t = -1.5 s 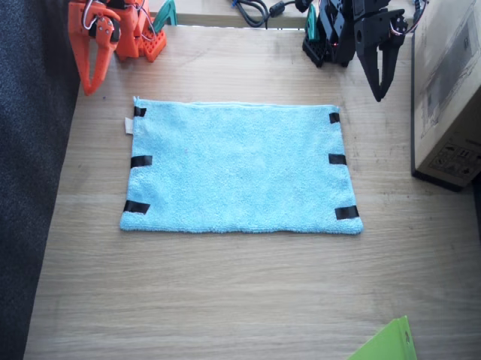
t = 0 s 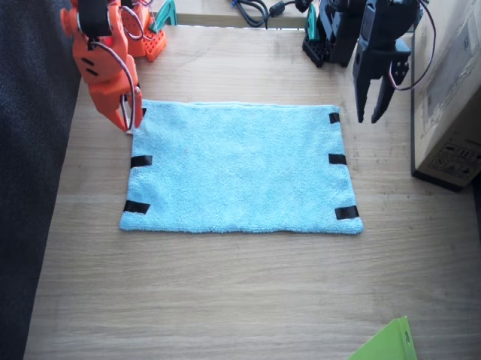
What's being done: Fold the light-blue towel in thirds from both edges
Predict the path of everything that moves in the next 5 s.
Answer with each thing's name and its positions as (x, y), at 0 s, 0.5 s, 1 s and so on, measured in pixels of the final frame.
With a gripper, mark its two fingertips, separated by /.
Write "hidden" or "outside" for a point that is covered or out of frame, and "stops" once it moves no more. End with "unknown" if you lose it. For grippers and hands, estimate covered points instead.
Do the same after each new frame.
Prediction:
left gripper: (125, 131)/(138, 127) (128, 133)/(141, 128) (131, 134)/(143, 129) (132, 136)/(145, 130) stops
right gripper: (360, 123)/(373, 123) (347, 124)/(361, 126) (335, 125)/(349, 129) (330, 125)/(344, 130) (330, 125)/(345, 130) (330, 125)/(345, 130) (331, 126)/(346, 132) (333, 129)/(347, 133) (334, 131)/(347, 135) (333, 132)/(345, 136) (332, 132)/(341, 135)

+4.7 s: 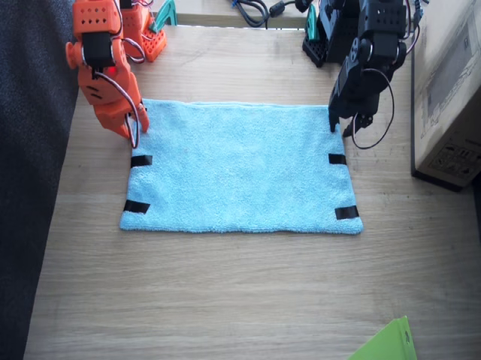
light-blue towel: (240, 168) (240, 168) (240, 168) (240, 167) (248, 168) (255, 169) (262, 168) stops
left gripper: (131, 139)/(146, 132) (131, 139)/(141, 132) (132, 134)/(139, 130) (133, 125)/(140, 121) (162, 127)/(168, 122) (191, 128)/(196, 123) (214, 129)/(218, 125) (226, 131)/(232, 123) (225, 129)/(235, 116) (188, 135)/(203, 123) (167, 140)/(184, 130)
right gripper: (332, 132)/(343, 137) (332, 132)/(340, 134) (332, 132)/(337, 132) (332, 132)/(337, 131) (331, 132)/(336, 131) (329, 131)/(334, 131) (328, 131)/(334, 130) (328, 131)/(334, 130) (327, 131)/(332, 130) (328, 126)/(333, 125) (317, 112)/(322, 112)

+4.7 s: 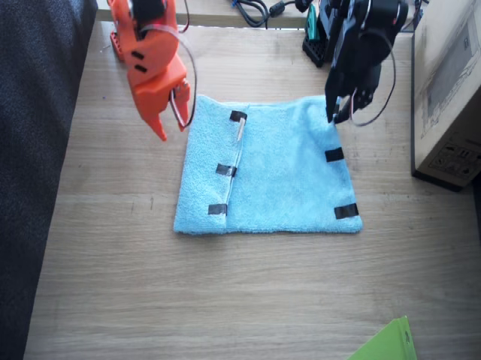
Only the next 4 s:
light-blue towel: (265, 167) (259, 168) (244, 166) (241, 166) (238, 166) stops
left gripper: (165, 141)/(183, 130) (167, 140)/(185, 129) (167, 139)/(185, 129) (166, 140)/(184, 130) (166, 140)/(184, 130) (166, 140)/(184, 130) (171, 138)/(189, 128) (118, 121)/(121, 118) (103, 109)/(107, 106)
right gripper: (329, 123)/(334, 122) (309, 104)/(314, 106) (285, 94)/(289, 96) (272, 98)/(276, 101) (255, 107)/(259, 110) (247, 112)/(251, 115) (239, 108)/(250, 128) (413, 106)/(416, 103) (387, 107)/(390, 105)

